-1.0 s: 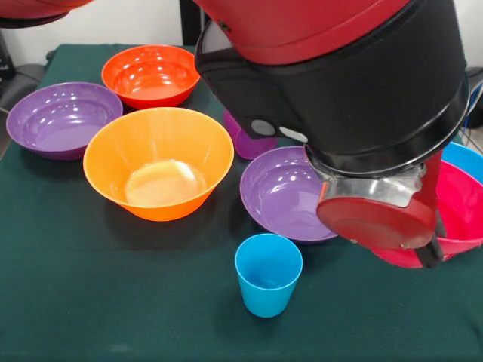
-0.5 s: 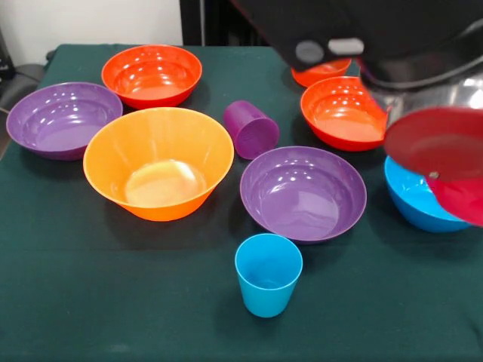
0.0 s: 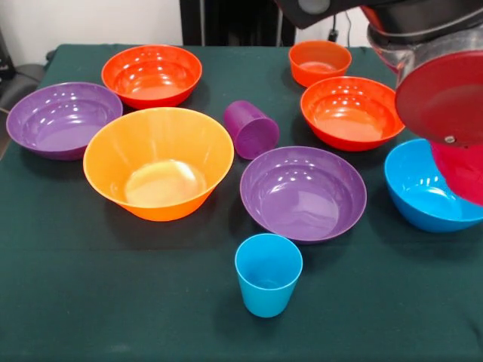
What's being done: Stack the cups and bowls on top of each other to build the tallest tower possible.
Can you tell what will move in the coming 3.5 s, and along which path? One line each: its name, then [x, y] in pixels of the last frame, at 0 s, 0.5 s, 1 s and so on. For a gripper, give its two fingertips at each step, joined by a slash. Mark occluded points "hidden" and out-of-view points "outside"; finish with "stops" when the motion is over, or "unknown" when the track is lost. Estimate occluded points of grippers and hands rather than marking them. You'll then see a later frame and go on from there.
pink bowl: [481, 146] [481, 158] [466, 173] [422, 174] [383, 173] [357, 159] [345, 133] [352, 107]
gripper: outside outside outside [430, 196]/[430, 196] [377, 202]/[377, 202] [351, 191]/[351, 191] [335, 165]/[335, 165] [343, 134]/[343, 134]

